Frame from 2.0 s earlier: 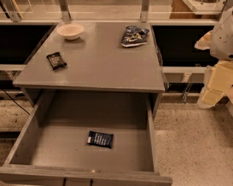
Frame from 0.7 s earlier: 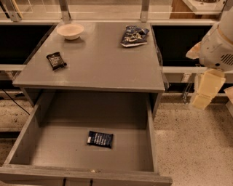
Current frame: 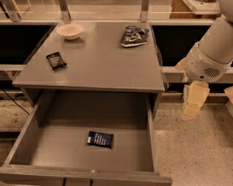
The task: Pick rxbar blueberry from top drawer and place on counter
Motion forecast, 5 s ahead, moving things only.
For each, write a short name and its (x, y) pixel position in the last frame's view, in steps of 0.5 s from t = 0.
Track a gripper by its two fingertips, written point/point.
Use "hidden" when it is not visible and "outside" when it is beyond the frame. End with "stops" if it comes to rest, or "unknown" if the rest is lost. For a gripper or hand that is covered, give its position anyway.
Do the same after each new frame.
robot gripper: (186, 118)/(175, 68) (188, 123)/(174, 72) (193, 139)/(173, 85) (188, 139)/(170, 85) (176, 137)/(162, 87) (173, 147)/(158, 94) (172, 150)/(157, 96) (159, 146)/(149, 94) (154, 145)/(145, 94) (144, 149)/(141, 100) (142, 148)/(138, 100)

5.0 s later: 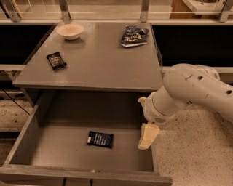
robot gripper: (142, 148)/(138, 100) (134, 150)/(130, 103) (126, 151)/(122, 105) (120, 153)/(117, 110) (117, 154)/(114, 112) (115, 157)/(111, 115) (113, 161)/(108, 117) (100, 152)/(101, 112) (101, 155)/(101, 116) (101, 159)/(101, 119) (101, 159)/(100, 120)

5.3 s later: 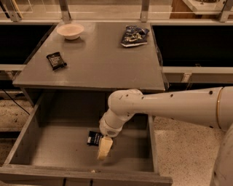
dark blue rxbar blueberry: (100, 139) (100, 139) (100, 139) (100, 139) (100, 140) (102, 138) (104, 151) (106, 165) stops
robot gripper: (100, 160)/(100, 121) (100, 154)/(99, 124) (98, 145)/(96, 129) (98, 146)/(97, 130) (99, 147)/(97, 132) (99, 145)/(98, 131) (99, 143)/(97, 134) (99, 141)/(98, 136) (102, 139)/(101, 134) (116, 135)/(115, 131) (138, 136)/(137, 132)

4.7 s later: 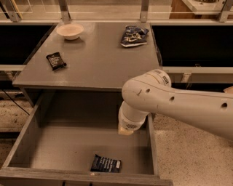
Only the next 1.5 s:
robot gripper: (121, 134)/(120, 130) (147, 137)/(146, 133) (174, 144)/(173, 140) (193, 150)/(192, 146)

